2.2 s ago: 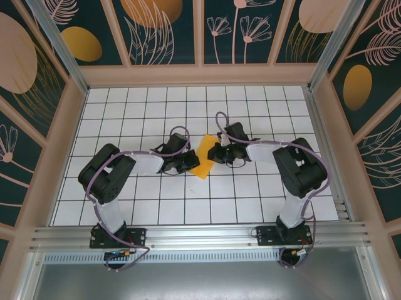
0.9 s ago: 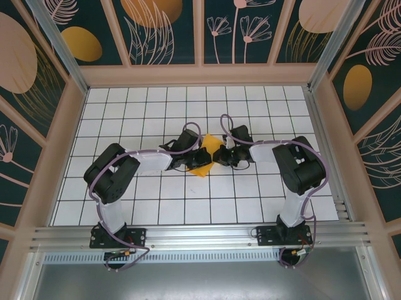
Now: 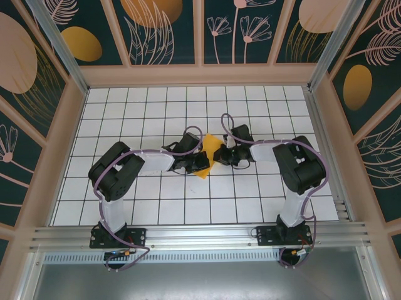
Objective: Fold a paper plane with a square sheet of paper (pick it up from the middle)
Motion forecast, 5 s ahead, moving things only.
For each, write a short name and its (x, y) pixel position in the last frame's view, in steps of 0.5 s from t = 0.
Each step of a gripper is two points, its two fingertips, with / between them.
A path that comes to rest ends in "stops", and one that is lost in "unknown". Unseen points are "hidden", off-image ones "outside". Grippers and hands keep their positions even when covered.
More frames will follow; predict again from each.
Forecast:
robot's left gripper: (208, 166)/(208, 166) (207, 166)/(208, 165) (207, 165)/(208, 165) (207, 165)/(208, 165) (207, 164)/(208, 164) (214, 158)/(216, 158) (214, 162)/(216, 161) (211, 167)/(213, 167) (208, 173)/(210, 173) (207, 177)/(208, 177) (209, 167)/(210, 166)
robot's right gripper: (214, 159)/(214, 159) (217, 152)/(217, 153) (223, 144)/(223, 144) (226, 137)/(227, 137) (215, 150)/(215, 150) stops

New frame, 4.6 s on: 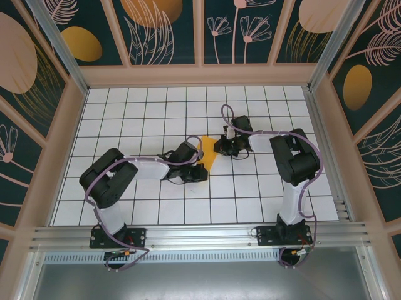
robot's left gripper: (206, 178)/(207, 178) (209, 166)/(210, 166) (207, 172)/(207, 172) (206, 172)/(207, 172) (206, 172)/(207, 172) (206, 172)/(207, 172) (205, 167)/(210, 166) (179, 151)/(190, 145) (167, 153)/(182, 145) (168, 156)/(183, 147) (180, 159)/(189, 152)
robot's right gripper: (214, 151)/(215, 151) (214, 148)/(215, 148) (209, 155)/(209, 155) (208, 163)/(208, 163) (210, 162)/(210, 162) (219, 146)/(219, 146) (227, 135)/(229, 136) (212, 142)/(221, 144) (208, 142)/(218, 142) (200, 138)/(208, 137) (201, 142)/(207, 143)

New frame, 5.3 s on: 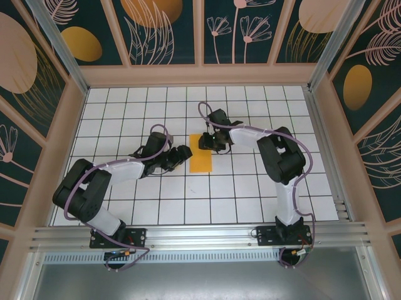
orange paper: (200, 153) (198, 161) stops
robot's left gripper: (182, 162)/(192, 155) (185, 170)/(194, 163) (184, 175)/(195, 168) (187, 175)/(198, 169) (189, 174)/(199, 169) (189, 169)/(198, 165) (168, 166)/(177, 159) (163, 169)/(172, 161) stops
robot's right gripper: (201, 147)/(207, 148) (200, 149)/(206, 150) (202, 146)/(208, 147) (202, 147)/(208, 148) (202, 147)/(208, 147) (202, 147)/(208, 147) (192, 145)/(203, 142) (190, 170)/(203, 162) (192, 173)/(205, 164) (198, 168)/(205, 164) (193, 170)/(205, 164)

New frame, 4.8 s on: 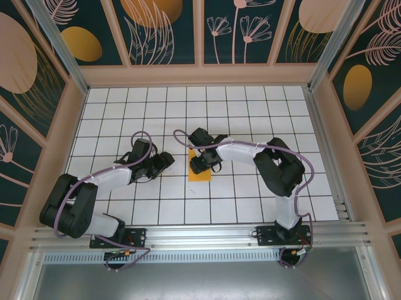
robot's left gripper: (163, 169)/(172, 161) (163, 169)/(172, 161) (163, 169)/(172, 161) (163, 169)/(172, 161) (167, 166)/(175, 158) (169, 165)/(178, 157) (173, 164)/(180, 158) (186, 166)/(192, 160) (190, 162)/(194, 158) stops
robot's right gripper: (197, 169)/(205, 164) (189, 173)/(202, 164) (191, 177)/(205, 167) (193, 174)/(204, 167) (193, 172)/(203, 167) (192, 172)/(203, 167) (194, 170)/(204, 167) (195, 170)/(203, 167) (195, 170)/(203, 167) (193, 171)/(203, 167) (198, 156)/(204, 154)

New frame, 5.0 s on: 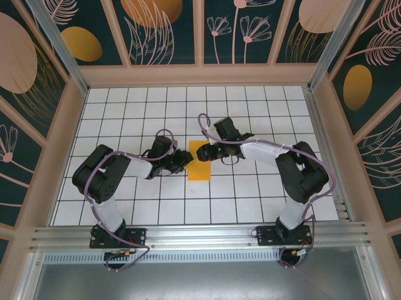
robot's left gripper: (191, 162)/(194, 159) (191, 162)/(194, 159) (193, 165)/(196, 162) (198, 167)/(200, 164) (201, 163)/(205, 158) (201, 163)/(204, 159) (200, 163)/(203, 160) (201, 163)/(204, 160) (201, 162)/(204, 159) (203, 158)/(206, 154) (204, 158)/(207, 154)
robot's right gripper: (198, 156)/(204, 154) (203, 151)/(207, 151) (204, 152)/(208, 152) (204, 151)/(208, 152) (204, 151)/(208, 152) (205, 150)/(209, 151) (205, 149)/(210, 150) (206, 155)/(211, 156) (208, 158)/(208, 158) (211, 159)/(211, 159) (212, 159)/(212, 160)

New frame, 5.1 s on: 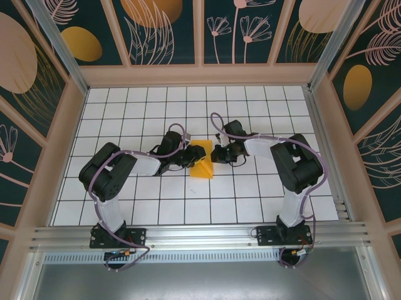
robot's right gripper: (212, 160)/(212, 160) (211, 160)/(212, 160) (211, 159)/(211, 159) (210, 159)/(211, 159) (210, 159)/(210, 159) (209, 158)/(210, 158) (208, 158)/(209, 158) (208, 157)/(209, 157) (208, 157)/(209, 157) (208, 157)/(208, 157) (207, 153)/(210, 154)

